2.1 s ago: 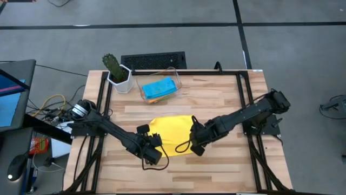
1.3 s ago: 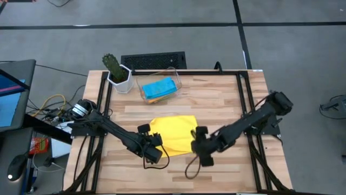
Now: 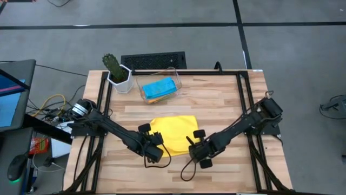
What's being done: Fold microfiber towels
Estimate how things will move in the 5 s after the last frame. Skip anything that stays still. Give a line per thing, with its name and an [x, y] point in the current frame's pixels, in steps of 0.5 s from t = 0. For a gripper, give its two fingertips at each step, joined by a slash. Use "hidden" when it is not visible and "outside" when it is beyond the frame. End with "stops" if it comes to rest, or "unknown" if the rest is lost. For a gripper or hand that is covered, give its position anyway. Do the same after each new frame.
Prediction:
robot's left gripper: [154, 141]/[154, 141] [154, 132]/[154, 132] [158, 124]/[158, 124] [155, 124]/[155, 124] [155, 125]/[155, 125] [157, 121]/[157, 121] [153, 118]/[154, 122] [162, 121]/[164, 125] [162, 124]/[164, 129] [153, 130]/[156, 133] [154, 128]/[157, 131]
robot's right gripper: [197, 150]/[196, 149] [194, 132]/[194, 131] [195, 124]/[195, 123] [195, 120]/[195, 119] [195, 118]/[195, 117] [196, 115]/[196, 114] [195, 116]/[196, 110] [194, 112]/[197, 104] [194, 112]/[198, 104] [189, 139]/[191, 132] [185, 146]/[186, 143]

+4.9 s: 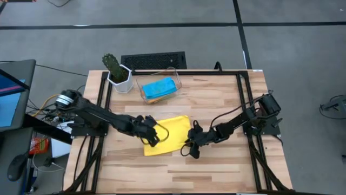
yellow microfiber towel: [168, 135] [169, 136] [170, 137] [169, 138] [169, 139] [170, 141] [168, 143] [167, 143] [168, 145] stops
robot's left gripper: [153, 130]/[156, 134] [164, 135]/[166, 139] [159, 143]/[162, 147] [153, 144]/[156, 148] [153, 146]/[156, 150] [153, 155]/[153, 155] [152, 156]/[152, 157] [152, 152]/[152, 152] [149, 161]/[151, 164] [147, 149]/[150, 154] [143, 138]/[144, 139]
robot's right gripper: [186, 146]/[187, 143] [186, 148]/[186, 144] [185, 149]/[186, 144] [185, 150]/[186, 150] [184, 151]/[184, 150] [187, 148]/[187, 148] [186, 149]/[187, 148] [182, 130]/[183, 129] [181, 130]/[182, 129] stops

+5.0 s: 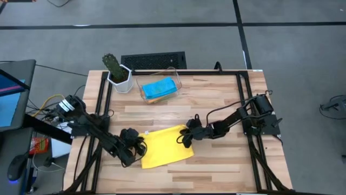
yellow microfiber towel: [166, 147] [165, 148] [165, 148] [165, 148] [164, 148] [165, 151] [166, 164] [168, 178] [169, 185] [169, 168] [169, 158]
robot's left gripper: [143, 138]/[144, 139] [143, 143]/[143, 143] [139, 144]/[141, 149] [147, 163]/[146, 171] [149, 169]/[149, 176] [145, 165]/[145, 170] [147, 166]/[147, 167] [145, 183]/[145, 183] [146, 175]/[146, 175] [144, 154]/[144, 155] [145, 142]/[148, 147]
robot's right gripper: [180, 132]/[181, 131] [178, 132]/[179, 130] [183, 139]/[183, 137] [187, 157]/[184, 149] [189, 161]/[187, 153] [189, 158]/[188, 152] [186, 156]/[186, 155] [192, 166]/[192, 166] [191, 170]/[191, 169] [186, 146]/[186, 145] [184, 131]/[187, 124]

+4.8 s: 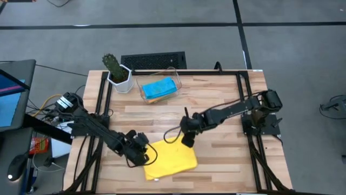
yellow microfiber towel: [169, 158] [169, 158] [167, 155] [165, 150] [163, 146] [163, 146] [162, 145] [161, 141] stops
robot's left gripper: [146, 146]/[147, 149] [148, 144]/[150, 150] [150, 149]/[151, 150] [145, 140]/[145, 140] [152, 124]/[152, 124] [156, 138]/[156, 138] [142, 140]/[142, 140] [141, 127]/[141, 127] [146, 126]/[146, 126] [165, 147]/[165, 147] [163, 159]/[163, 159]
robot's right gripper: [185, 136]/[187, 131] [178, 143]/[180, 136] [181, 140]/[182, 136] [187, 138]/[189, 134] [188, 140]/[189, 136] [181, 139]/[182, 134] [177, 136]/[178, 132] [181, 137]/[183, 134] [177, 136]/[178, 133] [177, 140]/[177, 136] [185, 144]/[185, 141]

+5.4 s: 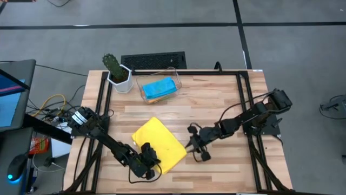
robot's left gripper: [158, 161]/[158, 161] [158, 161]/[158, 161] [158, 161]/[158, 161] [158, 162]/[158, 162] [160, 166]/[160, 166] [160, 169]/[160, 169] [160, 173]/[160, 173] [155, 171]/[155, 171] [149, 170]/[149, 170] [149, 158]/[149, 158] [145, 155]/[145, 155]
robot's right gripper: [187, 152]/[185, 147] [189, 157]/[184, 150] [186, 155]/[183, 150] [184, 152]/[184, 152] [176, 144]/[176, 144] [170, 142]/[169, 142] [170, 142]/[170, 142] [169, 143]/[168, 141] [167, 141]/[166, 139] [165, 154]/[163, 151] [164, 158]/[159, 153]

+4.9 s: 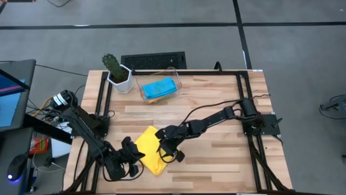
robot's right gripper: [162, 158]/[157, 152] [164, 155]/[159, 150] [165, 156]/[161, 151] [160, 151]/[159, 150] [164, 155]/[159, 150] [166, 154]/[162, 150] [165, 153]/[164, 152] [162, 151]/[161, 150] [159, 150]/[159, 149] [159, 150]/[157, 147] [160, 137]/[159, 133]

